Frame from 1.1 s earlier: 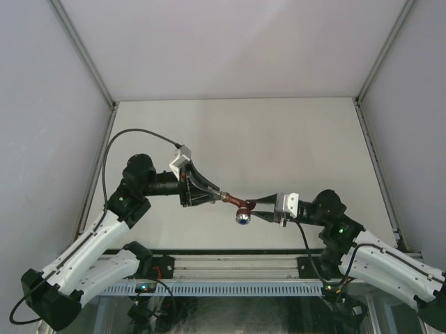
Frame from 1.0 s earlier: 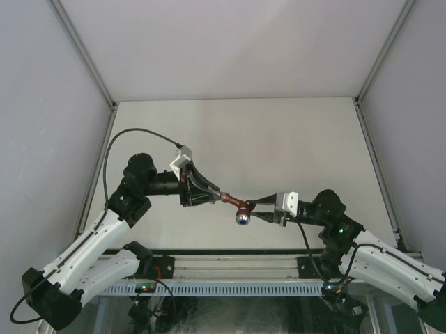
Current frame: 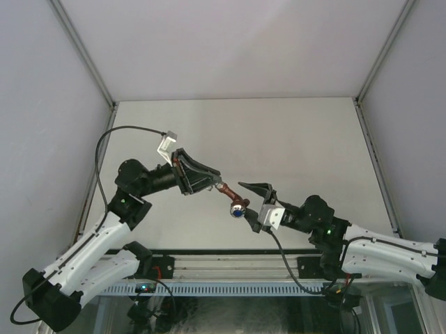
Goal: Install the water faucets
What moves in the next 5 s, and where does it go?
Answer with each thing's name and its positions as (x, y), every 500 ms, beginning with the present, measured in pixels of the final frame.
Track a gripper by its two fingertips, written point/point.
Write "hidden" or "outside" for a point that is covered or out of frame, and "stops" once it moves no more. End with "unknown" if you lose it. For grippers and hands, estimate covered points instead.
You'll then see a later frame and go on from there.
red-brown faucet with chrome knob: (235, 199) (238, 192) (242, 194) (247, 195) (243, 197) (217, 203) (209, 205) (209, 204) (208, 204) (208, 205) (211, 200)
silver metal pipe fitting: (215, 184) (215, 182) (220, 186) (223, 190) (224, 211) (227, 215) (228, 214) (227, 215) (226, 215) (227, 213) (229, 208)
robot's left gripper: (220, 174)/(221, 178) (220, 173)/(221, 177) (225, 186)/(226, 192) (224, 187)/(225, 193) (226, 181)/(227, 186) (227, 185)/(227, 185) (191, 181)/(208, 181) (189, 192)/(207, 187) (187, 197)/(205, 191) (189, 197)/(205, 192) (195, 202)/(210, 198)
robot's right gripper: (232, 202)/(238, 183) (238, 190)/(241, 185) (246, 193)/(248, 187) (245, 199)/(247, 192) (244, 195)/(248, 183) (248, 180)/(253, 173) (238, 195)/(249, 187) (218, 214)/(227, 202) (214, 218)/(221, 207) (221, 217)/(225, 210) (224, 210)/(227, 205)

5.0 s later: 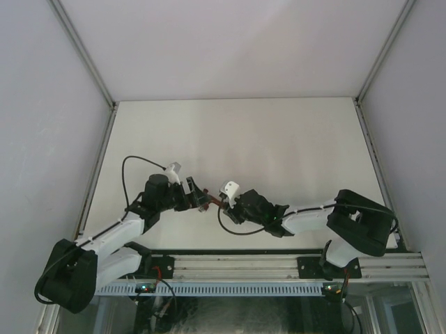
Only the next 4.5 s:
red-brown faucet with chrome knob: (210, 200) (212, 187) (215, 185) (216, 185) (225, 190) (229, 198) (230, 203) stops
silver metal pipe fitting: (229, 208) (229, 197) (233, 194) (235, 194) (243, 196) (248, 205) (250, 213) stops
robot's left gripper: (194, 202)/(210, 198) (211, 194)/(217, 193) (214, 190)/(217, 191) (216, 192)/(218, 193) (210, 188)/(218, 191) (189, 182)/(205, 183) (159, 173)/(178, 171) (142, 178)/(164, 172) (125, 176)/(148, 166) (95, 169)/(121, 153)
robot's right gripper: (224, 211)/(227, 206) (224, 200)/(228, 194) (229, 195)/(233, 190) (231, 196)/(235, 190) (238, 193)/(242, 189) (243, 204)/(247, 200) (242, 208)/(252, 198) (265, 180)/(283, 172) (297, 166)/(318, 169) (321, 131)/(353, 134)

